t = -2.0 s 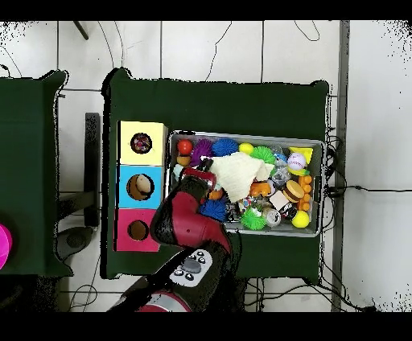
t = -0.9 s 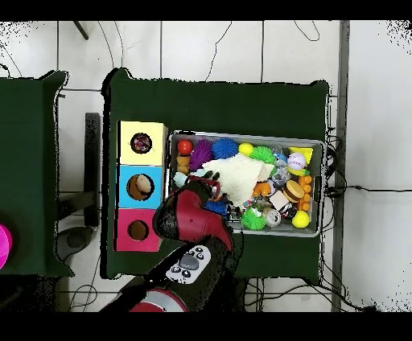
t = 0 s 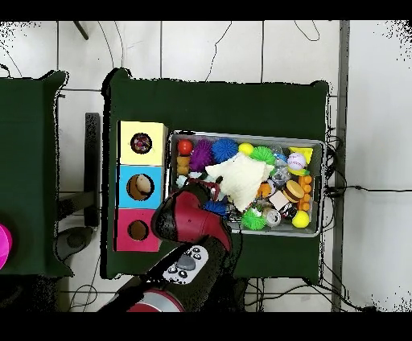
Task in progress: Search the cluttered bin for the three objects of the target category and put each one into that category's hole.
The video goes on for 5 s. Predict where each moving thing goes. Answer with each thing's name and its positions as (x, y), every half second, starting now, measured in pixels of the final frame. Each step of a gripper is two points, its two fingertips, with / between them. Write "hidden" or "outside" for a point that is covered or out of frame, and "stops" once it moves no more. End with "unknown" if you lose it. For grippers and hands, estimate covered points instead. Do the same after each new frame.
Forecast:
cream cloth: (241, 179) (243, 182) (244, 183) (244, 182) (246, 181) (246, 182) (243, 184) (237, 187) (228, 195) (221, 200) (216, 203)
light blue cloth: (194, 181) (196, 184) (196, 184) (197, 183) (199, 182) (200, 182) (201, 188) (198, 197) hidden hidden (190, 205)
gripper: (211, 175)/(222, 177) (214, 184)/(225, 186) (219, 185)/(227, 186) (223, 184)/(224, 184) (225, 180)/(226, 180) (227, 184)/(228, 185) (219, 194)/(220, 194) (214, 201)/(215, 201) (212, 210)/(213, 210) (214, 221)/(215, 221) (213, 221)/(214, 221)

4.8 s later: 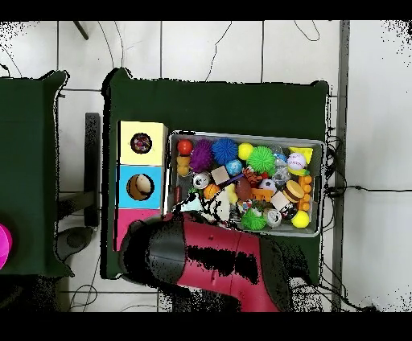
cream cloth: (216, 203) (214, 203) (218, 200) (225, 199) (230, 199) (229, 197) (225, 194) (224, 194) (224, 194) (224, 199) (221, 198)
light blue cloth: (191, 206) (187, 205) (189, 202) (196, 202) (201, 203) (199, 201) (195, 199) (194, 199) (195, 199) (193, 204) (190, 203)
gripper: (213, 221)/(215, 222) (212, 219)/(213, 219) (217, 215)/(218, 215) (228, 215)/(230, 215) (233, 215)/(235, 215) (228, 211)/(230, 211) (224, 209)/(225, 209) (225, 209)/(226, 209) (226, 210)/(228, 211) (223, 217)/(224, 217) (219, 213)/(220, 214)

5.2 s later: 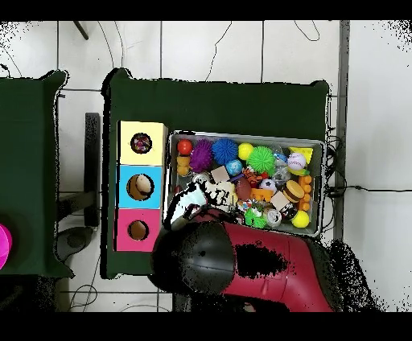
cream cloth: (220, 196) (221, 171) (209, 169) (199, 172) (198, 175) (202, 177) (207, 179) (209, 179) (209, 179) (208, 177) (208, 176)
light blue cloth: (189, 202) (194, 173) (183, 170) (171, 176) (169, 180) (175, 184) (187, 192) (195, 196) (197, 191) (190, 179) (183, 169)
gripper: (219, 211)/(220, 211) (223, 178)/(225, 179) (210, 172)/(212, 173) (191, 181)/(192, 181) (185, 183)/(186, 183) (198, 189)/(199, 188) (207, 196)/(208, 196) (214, 197)/(215, 197) (215, 194)/(217, 194) (209, 182)/(210, 182) (203, 169)/(204, 169)

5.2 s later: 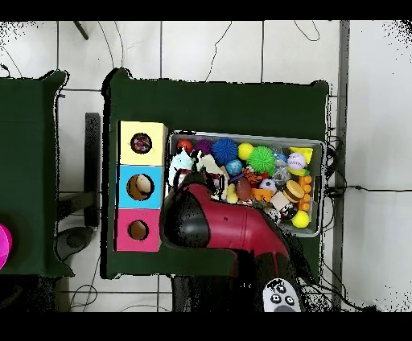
cream cloth: (209, 175) (205, 175) (201, 174) (199, 174) (194, 174) (195, 175) (197, 171) stops
light blue cloth: (181, 165) (173, 163) (164, 162) (161, 163) (154, 164) (156, 164) (163, 159) (167, 156) stops
gripper: (201, 167)/(203, 167) (192, 164)/(193, 164) (183, 162)/(185, 162) (180, 164)/(181, 164) (172, 165)/(173, 165) (171, 165)/(172, 165) (164, 165)/(179, 166) (165, 168)/(179, 168) (176, 193)/(191, 193) (192, 207)/(206, 206) (205, 203)/(220, 203)

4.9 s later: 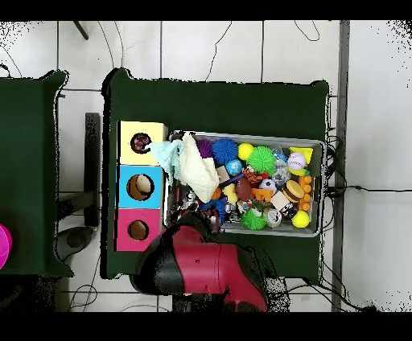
gripper: (203, 204)/(218, 204) (223, 195)/(238, 195) (255, 192)/(271, 195) (266, 184)/(283, 189) (261, 170)/(278, 174) (246, 168)/(261, 170) (241, 166)/(256, 167) (242, 158)/(256, 158) (245, 163)/(259, 163) (248, 175)/(261, 175) (255, 181)/(268, 181)

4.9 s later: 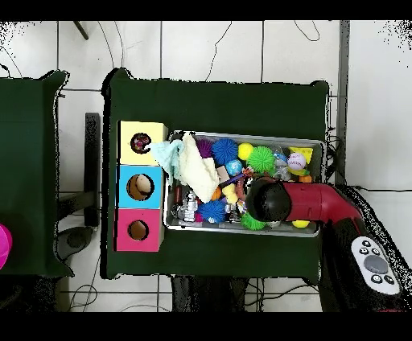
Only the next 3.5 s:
gripper: (252, 179)/(265, 180) (254, 182)/(266, 183) (249, 187)/(262, 187) (248, 202)/(261, 203) (247, 204)/(259, 205) (242, 181)/(254, 181) (236, 181)/(248, 181) (230, 186)/(242, 185)

